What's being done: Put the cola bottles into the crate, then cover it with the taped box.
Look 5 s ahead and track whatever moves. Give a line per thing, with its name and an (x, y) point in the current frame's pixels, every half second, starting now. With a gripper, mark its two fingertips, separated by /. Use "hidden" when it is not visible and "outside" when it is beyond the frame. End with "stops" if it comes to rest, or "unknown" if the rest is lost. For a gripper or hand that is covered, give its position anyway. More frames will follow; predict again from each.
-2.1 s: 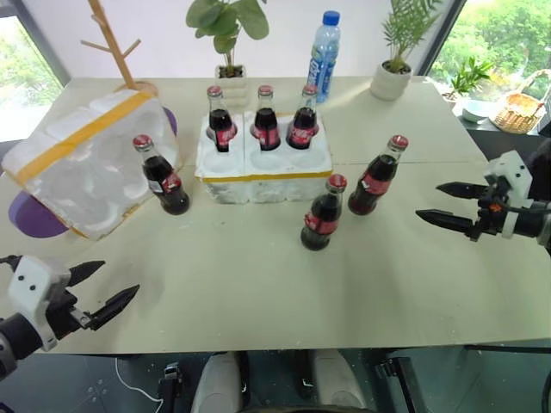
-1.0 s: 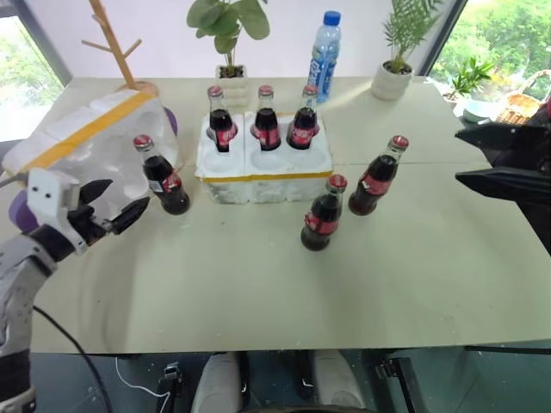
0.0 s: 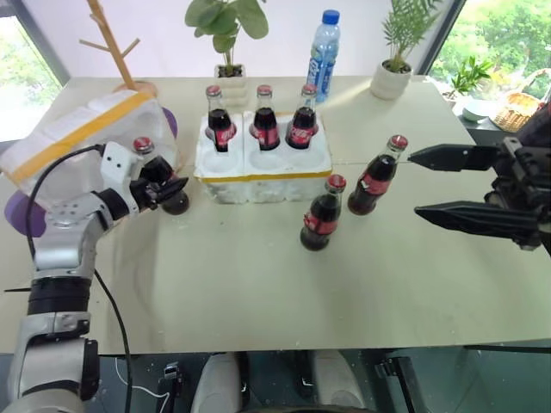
glass cola bottle: (162, 176) (182, 150) (211, 123) (220, 142) (220, 147) stops
glass cola bottle: (323, 214) (323, 214) (323, 214) (323, 214) (323, 214) (323, 213) (327, 203) (301, 132) (263, 114) (265, 131) (268, 145)
left gripper: (160, 163)/(189, 178) (184, 141)/(211, 154) (216, 118)/(239, 132) (219, 119)/(246, 143) (213, 141)/(233, 172) (210, 185)/(214, 224) (206, 176)/(214, 214) (198, 161)/(210, 196) (195, 153)/(211, 186) (202, 151)/(219, 185) (212, 147)/(226, 181)
right gripper: (407, 158)/(413, 209) (405, 155)/(406, 202) (399, 158)/(395, 200) (392, 173)/(382, 211) (373, 191)/(356, 224) (347, 206)/(325, 231) (327, 200)/(301, 218) (290, 138)/(266, 154) (258, 117)/(235, 133) (264, 130)/(238, 150) (288, 144)/(259, 166)

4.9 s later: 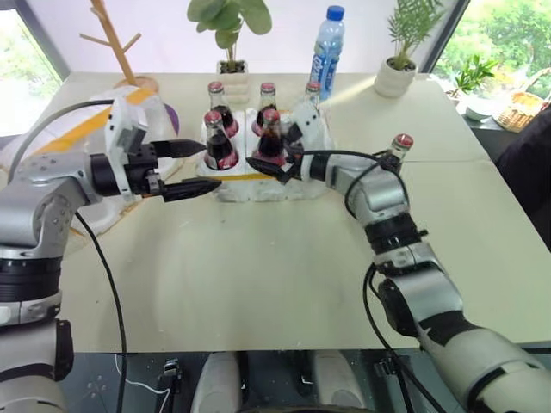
glass cola bottle: (376, 177) (376, 177) (376, 177) (376, 177) (374, 176) (369, 69) (321, 124) (304, 146) (310, 146) stops
left gripper: (208, 147)/(222, 182) (231, 147)/(239, 180) (246, 149)/(252, 185) (251, 150)/(257, 188) (244, 144)/(253, 182) (226, 140)/(239, 177) (208, 142)/(225, 177) (176, 148)/(196, 185) (28, 194)/(64, 228) outside (12, 194)/(52, 230)
right gripper: (275, 138)/(245, 159) (337, 169)/(313, 191) (423, 203)/(387, 213) (399, 176)/(363, 187) (373, 168)/(344, 176) (353, 67)/(320, 81) (314, 124)/(288, 139) (312, 137)/(285, 156) (352, 119)/(338, 152) (337, 131)/(330, 171) (345, 133)/(334, 177)

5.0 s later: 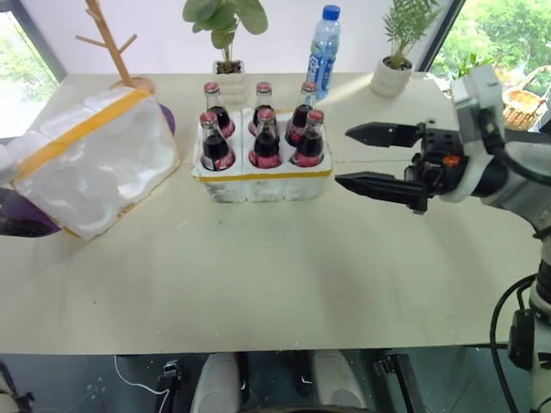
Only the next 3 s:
white foam box with yellow tape: (92, 162) (123, 109) (162, 44) (245, 27) (254, 92) (263, 114) (262, 120)
left gripper: (12, 194)/(52, 230) (38, 132)/(71, 166) (71, 52)/(99, 88) (128, 22)/(151, 57) (163, 84)/(172, 108) (169, 92)/(175, 133) (155, 121)/(165, 163)
right gripper: (345, 133)/(334, 177) (355, 132)/(342, 176) (365, 134)/(350, 174) (372, 138)/(355, 174) (373, 138)/(355, 173) (373, 141)/(355, 176) (372, 146)/(355, 180)

